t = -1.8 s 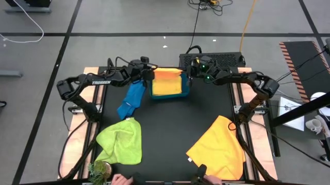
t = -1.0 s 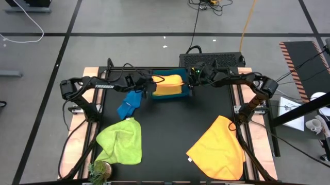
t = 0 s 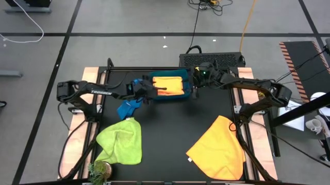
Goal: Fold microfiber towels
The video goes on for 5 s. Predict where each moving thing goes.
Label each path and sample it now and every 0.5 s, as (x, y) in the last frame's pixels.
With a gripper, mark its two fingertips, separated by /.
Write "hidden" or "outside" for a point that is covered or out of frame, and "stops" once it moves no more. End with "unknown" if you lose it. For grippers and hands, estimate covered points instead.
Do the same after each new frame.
left gripper: (159, 90)/(157, 96) (162, 85)/(162, 95) (163, 107)/(163, 113) (164, 130)/(164, 131) (160, 138)/(160, 139) (164, 142)/(164, 143) (165, 142)/(165, 143) (166, 142)/(166, 143) (168, 144)/(168, 145) (169, 145)/(169, 146) (170, 145)/(170, 146)
right gripper: (181, 81)/(182, 90) (179, 83)/(179, 91) (185, 102)/(186, 106) (192, 120)/(192, 121) (193, 131)/(194, 134) (189, 141)/(191, 147) (190, 146)/(192, 152) (192, 150)/(194, 156) (196, 147)/(197, 151) (194, 143)/(195, 145) (183, 137)/(184, 139)

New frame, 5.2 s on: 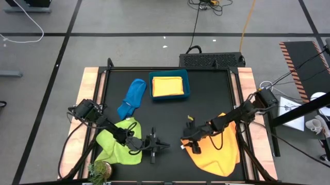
yellow towel with white tag: (214, 146) (214, 146) (213, 145) (210, 143) (204, 141) (202, 140) stops
left gripper: (170, 145)/(170, 146) (170, 145)/(170, 146) (170, 145)/(170, 146) (171, 146)/(171, 147) (173, 147)/(171, 152) (172, 146)/(170, 154) (173, 145)/(170, 155) (172, 146)/(171, 154) (174, 147)/(173, 154) (173, 147)/(172, 153) (171, 147)/(171, 151)
right gripper: (180, 138)/(183, 146) (198, 136)/(199, 143) (207, 133)/(208, 139) (205, 128)/(205, 131) (194, 123)/(197, 133) (193, 122)/(195, 136) (197, 139)/(200, 146) (202, 150)/(204, 155) (204, 156)/(206, 162) (206, 159)/(208, 163) (207, 158)/(209, 161)

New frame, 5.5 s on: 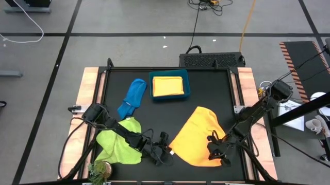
yellow towel with white tag: (200, 139) (193, 136) (175, 141) (175, 145) (177, 140) (178, 141) (176, 149) (174, 153) (173, 140) (172, 127) (172, 123)
left gripper: (169, 147)/(169, 149) (164, 143)/(164, 145) (155, 146)/(155, 148) (150, 143)/(150, 145) (147, 136)/(147, 137) (145, 138)/(145, 140) (144, 149)/(144, 150) (144, 153)/(144, 155) (147, 133)/(147, 135) (149, 113)/(149, 114) (151, 110)/(151, 112)
right gripper: (209, 158)/(209, 160) (205, 148)/(205, 150) (201, 138)/(201, 139) (203, 136)/(204, 137) (210, 134)/(210, 135) (212, 138)/(212, 140) (209, 147)/(210, 148) (206, 150)/(206, 151) (198, 131)/(199, 133) (191, 112)/(191, 114) (190, 110)/(190, 112)

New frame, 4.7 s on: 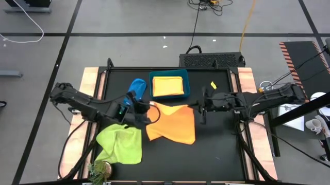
left gripper: (151, 105)/(151, 106) (152, 114)/(152, 115) (153, 123)/(153, 124) (154, 130)/(154, 131) (154, 130)/(154, 131) (153, 137)/(153, 138) (153, 143)/(152, 145) (154, 147)/(153, 149) (154, 140)/(153, 141) (156, 138)/(155, 140) (157, 139)/(156, 141)
right gripper: (188, 105)/(188, 106) (191, 114)/(191, 115) (194, 123)/(194, 124) (197, 131)/(197, 133) (197, 136)/(198, 138) (197, 140)/(198, 141) stops

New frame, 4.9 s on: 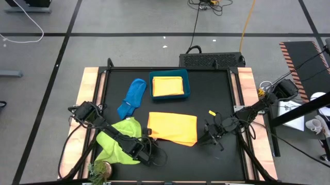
left gripper: (157, 138)/(155, 140) (158, 142)/(161, 145) (150, 144)/(158, 144) (149, 142)/(157, 143) (151, 140)/(159, 141) (153, 138)/(160, 140) (153, 136)/(160, 139) (154, 135)/(160, 137) (155, 133)/(158, 134) (155, 135)/(157, 135) (152, 139)/(154, 140)
right gripper: (197, 140)/(197, 142) (197, 139)/(197, 141) (197, 139)/(197, 141) (197, 139)/(197, 141) (197, 139)/(197, 141) (197, 139)/(197, 141) (196, 139)/(197, 141) (196, 139)/(196, 141) (196, 139)/(196, 141) (195, 132)/(196, 136) (195, 132)/(196, 136)

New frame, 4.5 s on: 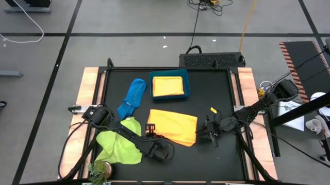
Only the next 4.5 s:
yellow towel with white tag: (172, 127) (171, 129) (169, 132) stops
left gripper: (155, 135)/(157, 135) (152, 139)/(154, 140) (149, 144)/(151, 145) (148, 144)/(150, 145) (147, 142)/(153, 144) (150, 139)/(154, 140) (150, 140)/(150, 145) (150, 140)/(151, 147) (149, 140)/(149, 144) (145, 138)/(145, 140)
right gripper: (195, 132)/(196, 136) (195, 132)/(196, 136) (195, 132)/(196, 136) (197, 139)/(199, 143) (192, 139)/(195, 145) (190, 137)/(192, 143) (190, 137)/(192, 143) (190, 137)/(192, 143) (190, 140)/(191, 141) (190, 143)/(190, 145)

